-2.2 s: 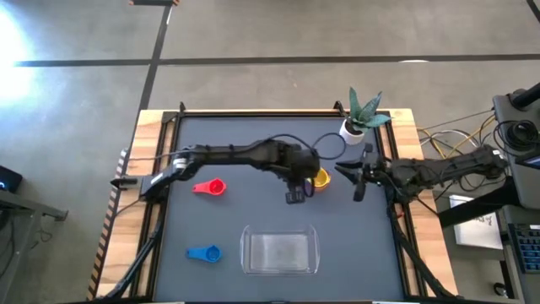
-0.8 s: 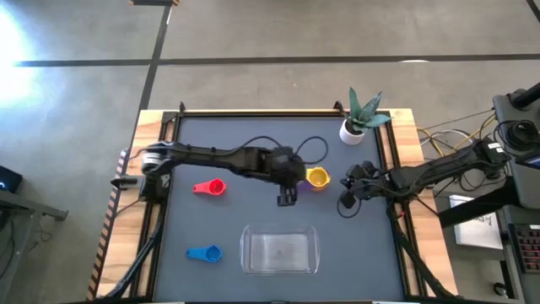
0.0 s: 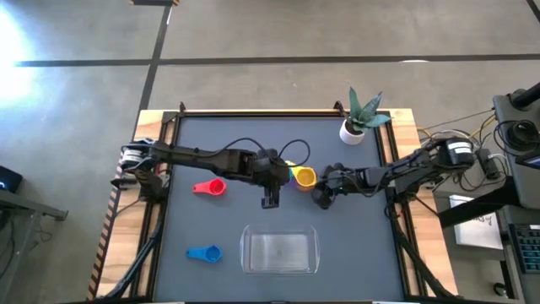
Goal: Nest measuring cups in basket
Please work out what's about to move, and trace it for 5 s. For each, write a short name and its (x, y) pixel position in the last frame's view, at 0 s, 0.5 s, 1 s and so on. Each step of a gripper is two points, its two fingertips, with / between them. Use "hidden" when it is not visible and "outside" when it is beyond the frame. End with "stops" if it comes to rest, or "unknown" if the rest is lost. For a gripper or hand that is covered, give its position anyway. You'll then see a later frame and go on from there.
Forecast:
red measuring cup: (210, 187) (210, 187) (210, 187) (210, 187) (210, 187) hidden hidden (210, 187) (211, 188) (231, 185) (264, 177)
teal measuring cup: (278, 173) hidden hidden hidden (291, 171) stops
robot's left gripper: (284, 183)/(284, 183) (285, 180)/(285, 180) (294, 182)/(294, 182) (296, 180)/(294, 184) (277, 171)/(276, 181) (223, 177)/(226, 187) (204, 181)/(206, 197) (201, 183)/(204, 198) (203, 192)/(204, 199) (223, 185)/(224, 192) (256, 174)/(255, 181)
robot's right gripper: (313, 186)/(313, 186) (306, 187)/(306, 187) (323, 176)/(323, 176) (327, 177)/(327, 177) (327, 180)/(327, 180) stops

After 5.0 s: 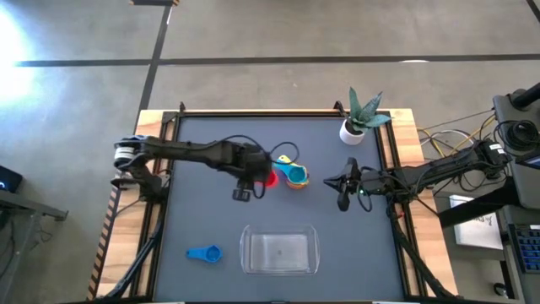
red measuring cup: (264, 177) (283, 175) (292, 173) stops
robot's left gripper: (256, 174)/(255, 181) (277, 165)/(274, 171) (285, 161)/(281, 170) (281, 160)/(277, 170) (254, 164)/(253, 173) (219, 186)/(220, 195) (214, 198)/(215, 207) (216, 201)/(216, 209) (217, 202)/(218, 210) (217, 202)/(218, 210) (215, 208)/(216, 216)

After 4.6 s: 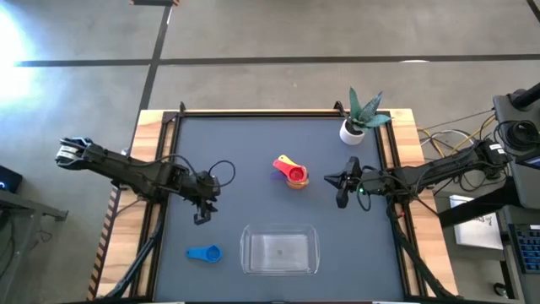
blue measuring cup: (205, 253) (205, 253) (205, 253) (205, 253) (205, 243) (220, 216) (239, 195) (256, 182) (271, 174) (287, 166) (288, 169)
robot's left gripper: (217, 202)/(218, 211) (215, 209)/(215, 217) (210, 222)/(210, 233) (213, 242)/(213, 255) (212, 242)/(212, 242) (229, 213)/(229, 213) (251, 190)/(251, 190) (267, 180)/(267, 180) (288, 168)/(288, 168) (295, 166)/(295, 166) (295, 166)/(295, 166)

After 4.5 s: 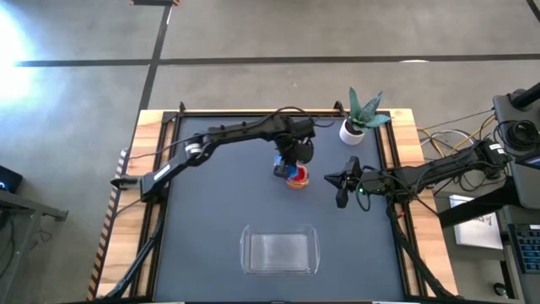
robot's left gripper: (295, 166)/(295, 166) (295, 166)/(295, 166) (296, 167)/(295, 171) (289, 159)/(287, 169) (276, 158)/(275, 168) (271, 159)/(271, 169) (276, 156)/(277, 166) (285, 155)/(285, 165) (286, 152)/(287, 162) (287, 155)/(287, 166) (290, 155)/(290, 165)

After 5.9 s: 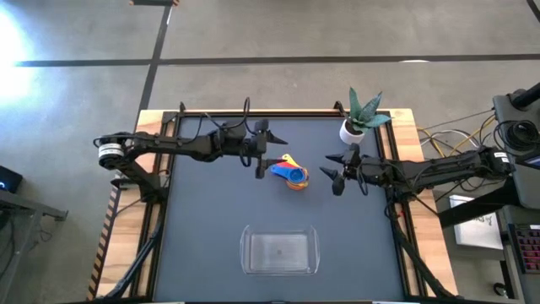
robot's left gripper: (288, 144)/(288, 159) (283, 149)/(280, 163) (286, 156)/(282, 169) (285, 153)/(280, 165) (281, 150)/(278, 163) (283, 151)/(280, 163) (277, 149)/(276, 159) (272, 157)/(270, 167) (271, 158)/(268, 169) (273, 162)/(270, 174) (269, 167)/(265, 178)
robot's right gripper: (320, 167)/(325, 157) (320, 168)/(325, 158) (321, 170)/(326, 160) (321, 170)/(326, 160) (321, 170)/(326, 160) (322, 171)/(327, 161) (322, 170)/(327, 161) (322, 168)/(327, 159) (321, 159)/(327, 150) (309, 156)/(315, 147) (301, 155)/(307, 146)

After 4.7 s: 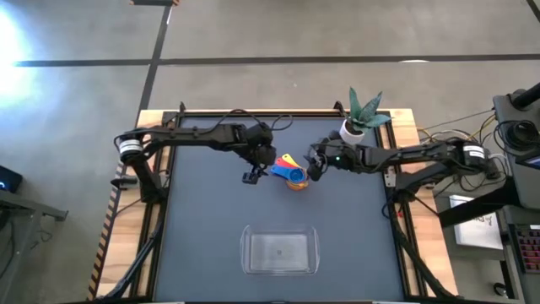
robot's left gripper: (272, 162)/(268, 174) (266, 168)/(263, 180) (266, 173)/(262, 184) (266, 177)/(262, 188) (268, 182)/(263, 192) (272, 181)/(267, 192) (273, 182)/(268, 193) (276, 183)/(270, 194) (281, 186)/(275, 196) (282, 185)/(277, 194) (280, 178)/(275, 188)
robot's right gripper: (304, 155)/(310, 146) (301, 155)/(308, 146) (302, 154)/(309, 145) (303, 154)/(309, 145) (303, 154)/(310, 145) (302, 157)/(308, 149) (297, 158)/(303, 149) (297, 158)/(303, 149) (296, 158)/(302, 149) (294, 163)/(299, 154) (294, 164)/(299, 155)

